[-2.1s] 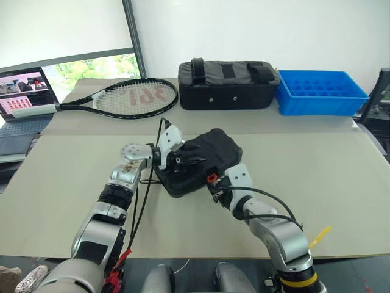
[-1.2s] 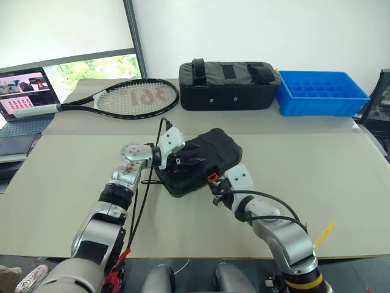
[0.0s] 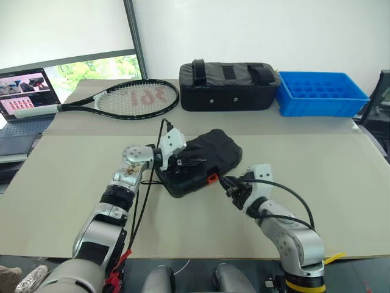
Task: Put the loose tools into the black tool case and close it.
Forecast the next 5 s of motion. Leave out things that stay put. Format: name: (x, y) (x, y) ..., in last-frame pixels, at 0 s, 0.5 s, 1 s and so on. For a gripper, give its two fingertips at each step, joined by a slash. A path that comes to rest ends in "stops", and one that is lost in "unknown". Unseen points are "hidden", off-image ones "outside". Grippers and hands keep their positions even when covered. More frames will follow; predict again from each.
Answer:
black tool case with orange latch: (199, 163) (199, 163) (198, 162) (198, 162) (197, 161) (196, 161) (195, 161) (192, 160) (191, 159) (192, 159) (194, 159)
left gripper: (207, 160)/(203, 147) (207, 160)/(203, 147) (205, 159)/(201, 146) (204, 158)/(198, 145) (203, 158)/(197, 145) (202, 158)/(196, 145) (202, 158)/(196, 145) (200, 158)/(195, 146) (200, 158)/(194, 146) (202, 159)/(197, 146) (205, 159)/(199, 146)
right gripper: (219, 177)/(223, 176) (214, 186)/(220, 183) (211, 185)/(216, 183) (208, 184)/(213, 183) (207, 183)/(213, 180) (207, 180)/(218, 173) (207, 179)/(219, 170) (204, 179)/(215, 170) (205, 178)/(213, 172) (208, 178)/(214, 173) (211, 179)/(216, 175)

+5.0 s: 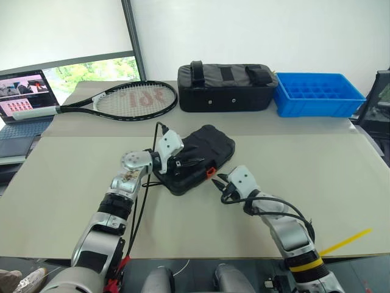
right gripper: (211, 179)/(216, 175) (208, 164)/(213, 160) (208, 173)/(217, 165) (208, 181)/(221, 171) (208, 181)/(219, 172) (209, 178)/(218, 170) (209, 176)/(217, 169) (209, 172)/(216, 166) stops

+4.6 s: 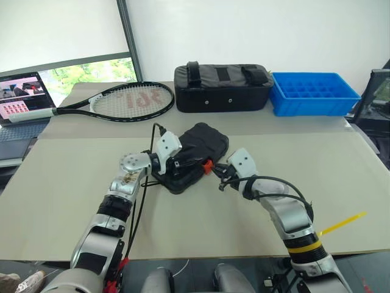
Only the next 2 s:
left gripper: (203, 159)/(197, 146) (202, 159)/(197, 146) (202, 158)/(196, 146) (202, 158)/(196, 146) (162, 184)/(147, 170)
right gripper: (212, 169)/(214, 164) (210, 170)/(213, 165) (207, 171)/(211, 167) (209, 174)/(213, 171) (247, 188)/(259, 174)

